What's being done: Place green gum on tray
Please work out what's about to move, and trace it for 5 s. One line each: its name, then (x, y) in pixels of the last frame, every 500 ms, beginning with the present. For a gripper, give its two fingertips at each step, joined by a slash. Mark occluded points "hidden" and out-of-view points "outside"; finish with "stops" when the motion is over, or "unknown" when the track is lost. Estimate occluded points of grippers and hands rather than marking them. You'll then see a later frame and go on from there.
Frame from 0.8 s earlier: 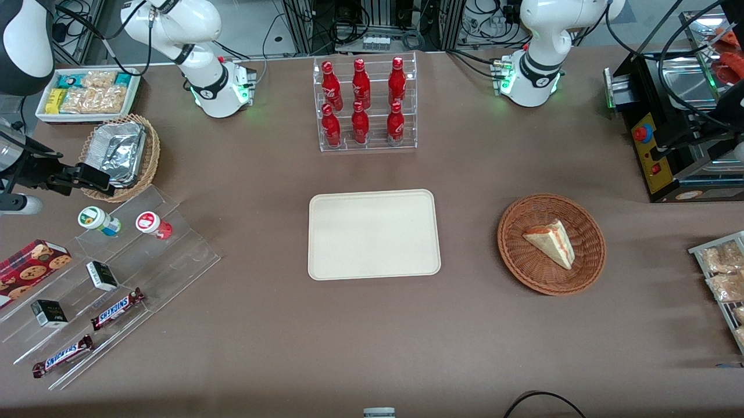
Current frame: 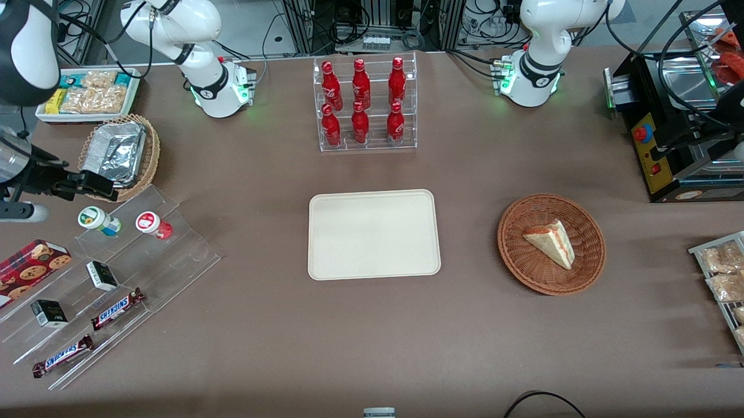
green gum bottle with white lid: (99, 221) (99, 221) (99, 221) (99, 221) (99, 221) (99, 221) (96, 223) (108, 219) (176, 213) (258, 207) (328, 210)
gripper: (75, 197)/(115, 198) (69, 217)/(106, 214) (60, 227)/(97, 211) (68, 225)/(102, 208) (74, 227)/(107, 211) (79, 227)/(107, 214) (81, 228)/(102, 218) (86, 225)/(108, 212) (147, 219)/(170, 207) (239, 205)/(262, 197) (321, 207)/(342, 202)

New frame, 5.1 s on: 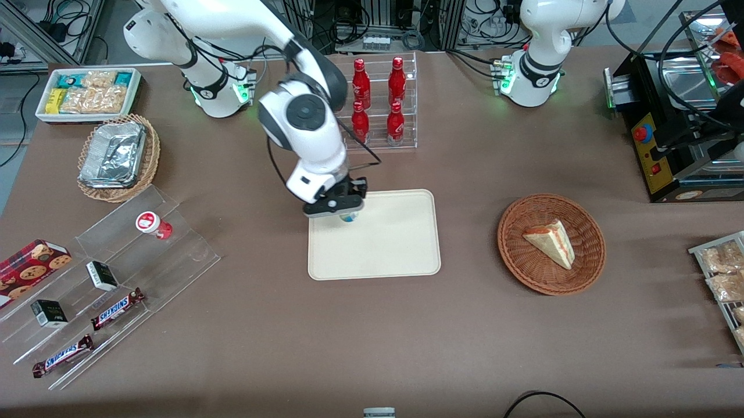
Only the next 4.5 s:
green gum bottle with white lid: (346, 212) (363, 218) (373, 220) stops
gripper: (334, 209)/(355, 205) (355, 216)/(374, 215) (363, 218)/(382, 217) (365, 220)/(384, 220) (360, 223)/(391, 224) (298, 212)/(334, 217) (210, 189)/(251, 193) (122, 189)/(163, 194) (79, 187)/(119, 192) (66, 187)/(106, 189)

